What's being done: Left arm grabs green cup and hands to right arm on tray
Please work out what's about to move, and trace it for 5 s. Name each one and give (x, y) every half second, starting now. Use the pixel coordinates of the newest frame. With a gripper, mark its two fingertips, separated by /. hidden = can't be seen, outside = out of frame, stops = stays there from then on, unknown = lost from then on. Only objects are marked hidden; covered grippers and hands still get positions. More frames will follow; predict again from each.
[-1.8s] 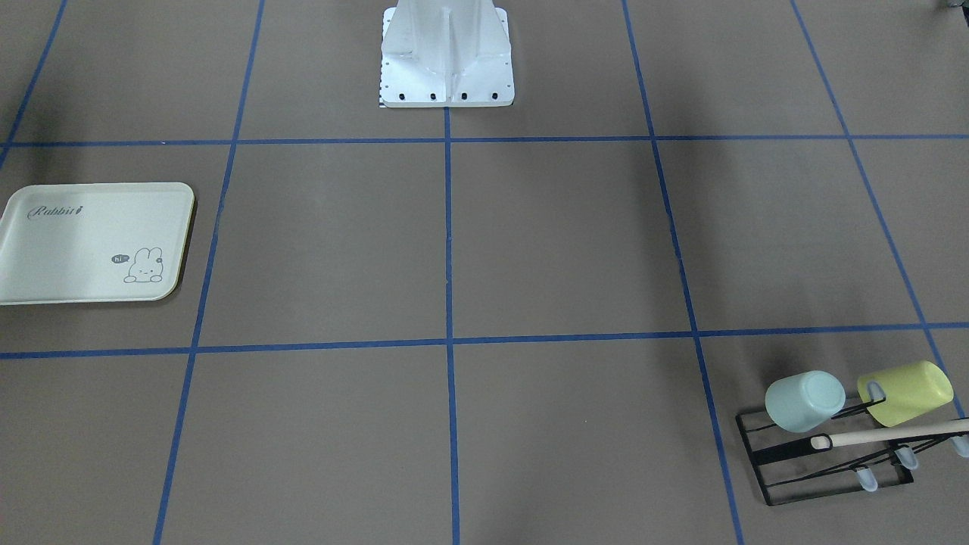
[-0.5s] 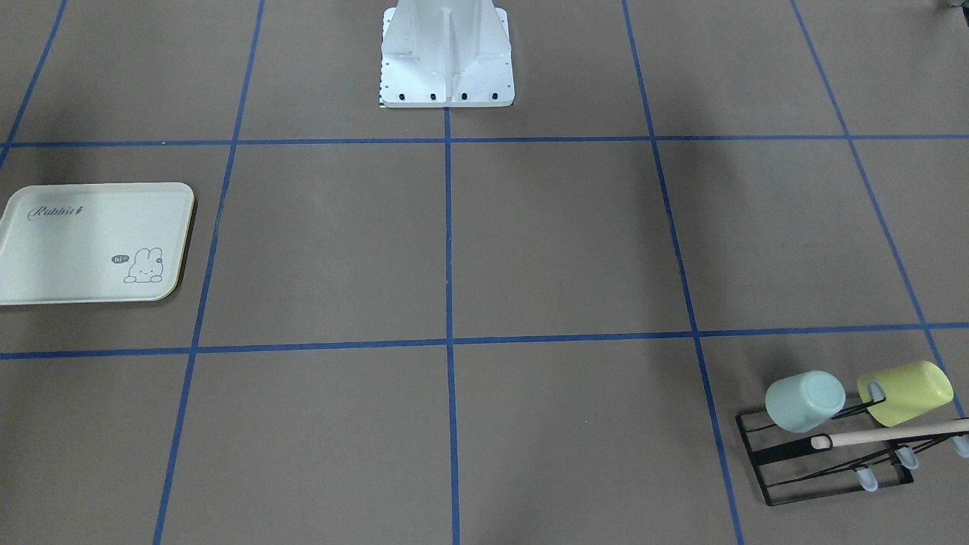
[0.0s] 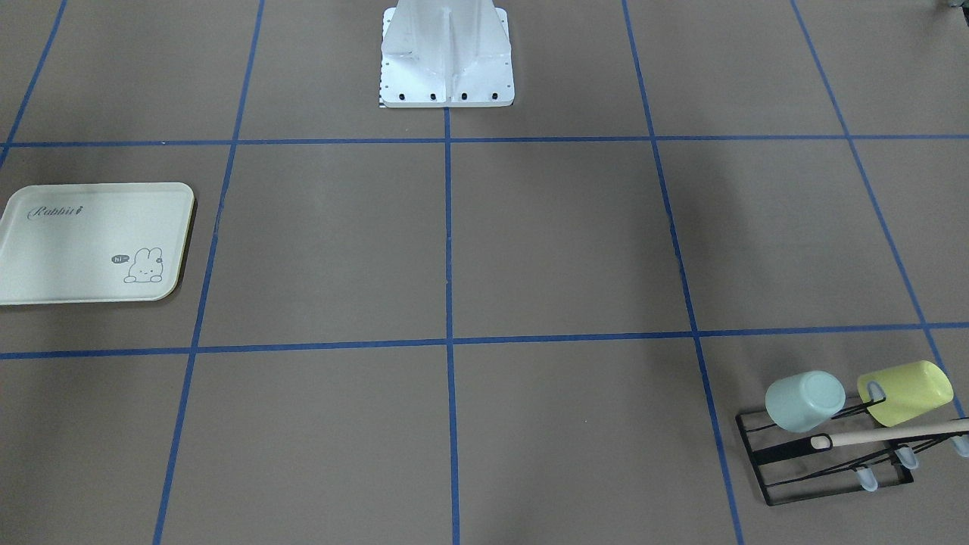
pale green cup: (804, 401) (804, 401) (804, 401) (804, 401) (804, 401) (807, 403) (809, 404) (836, 391) (826, 363) (754, 316) (668, 252)
robot's left gripper: outside outside (938, 358)/(865, 335) (875, 397)/(803, 381) (850, 402)/(781, 386) (846, 401)/(779, 386) (840, 405)/(792, 394) (859, 404)/(808, 392) (903, 350)/(844, 339) (833, 306)/(778, 297) (690, 261)/(642, 249)
robot's right gripper: outside outside outside outside outside outside outside outside outside outside (43, 246)/outside

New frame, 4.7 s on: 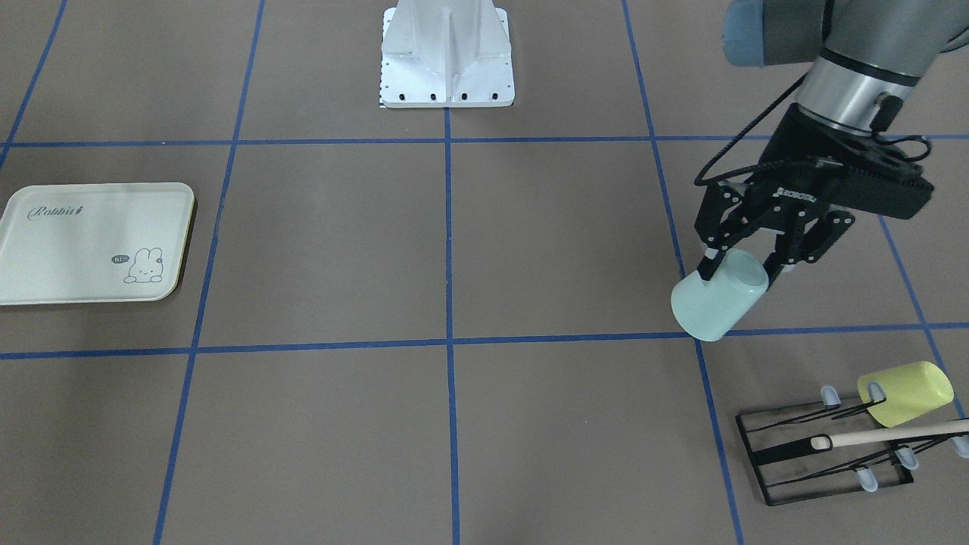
pale green cup: (719, 294) (619, 213) (518, 131) (419, 51) (402, 25) (395, 11) (393, 1) (386, 0) (385, 0) (384, 0) (380, 10)
robot's left gripper: (758, 290)/(707, 280) (624, 228)/(577, 211) (500, 144)/(460, 111) (455, 67)/(421, 19) (438, 33)/outside (432, 28)/outside outside outside outside outside outside
robot's right gripper: outside (86, 221)/(32, 255) (128, 144)/(98, 199) (211, 32)/(215, 116) outside/(338, 26) outside outside outside outside outside outside

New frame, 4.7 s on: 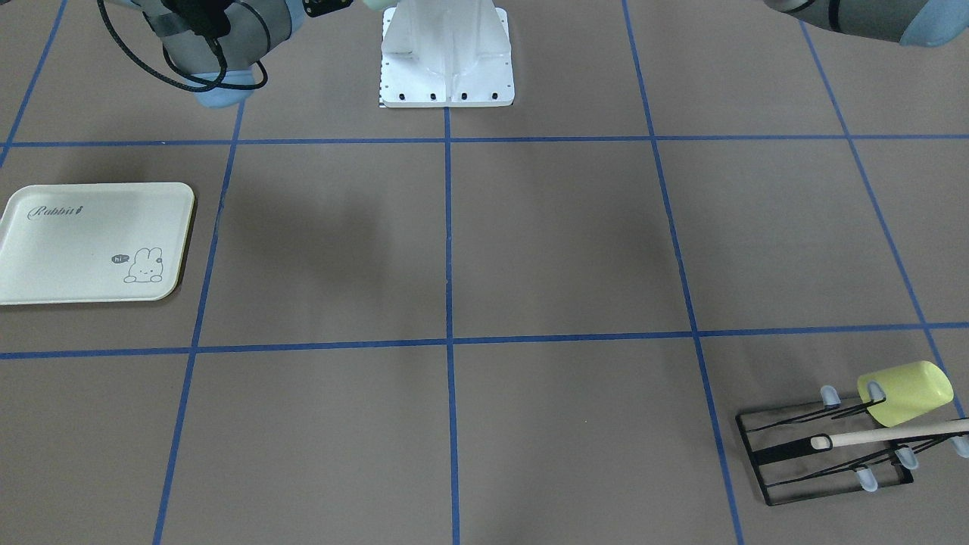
pale green cup: (383, 0) (378, 20) (373, 41) (366, 62) (256, 146) (159, 204) (90, 215) (43, 212) (2, 210) (2, 215) (3, 221)
robot's left gripper: outside outside outside (473, 12)/outside (514, 75)/(465, 22) (579, 144)/(520, 118) (682, 189)/(614, 182) (831, 192)/(755, 185) outside/(931, 165) outside outside
robot's right gripper: outside outside outside (374, 41)/(374, 44) (301, 150)/(300, 151) (179, 211)/(178, 212) (121, 216)/(119, 216) (45, 210)/(42, 210) (12, 199)/(9, 199) (7, 196)/(5, 197) (6, 206)/(3, 206)

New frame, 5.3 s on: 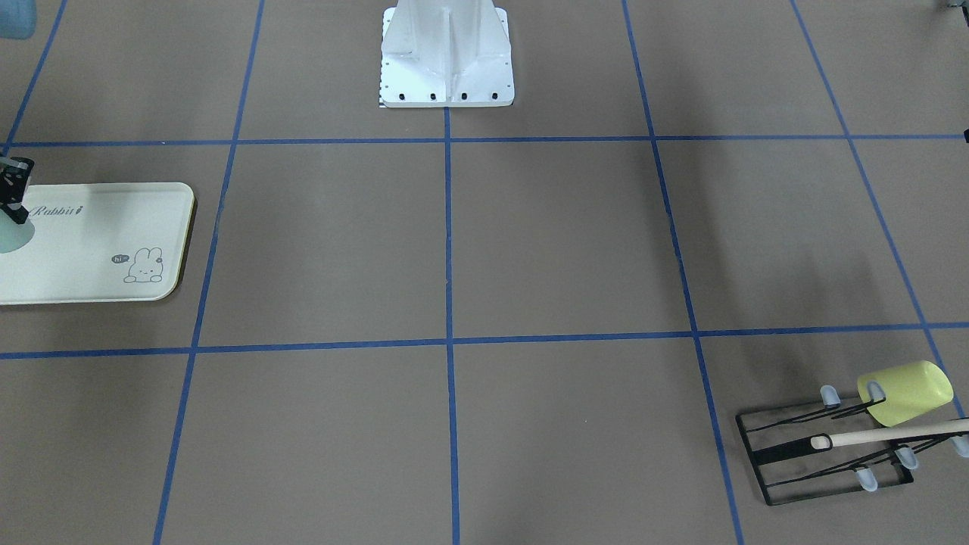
pale green cup: (3, 224) (30, 234) (57, 244) (76, 251) stops
robot's right gripper: (20, 217)/(17, 218) (75, 225)/(71, 226) (113, 222)/(86, 226) (124, 210)/(62, 220) (99, 212)/(31, 220) outside outside outside outside stops

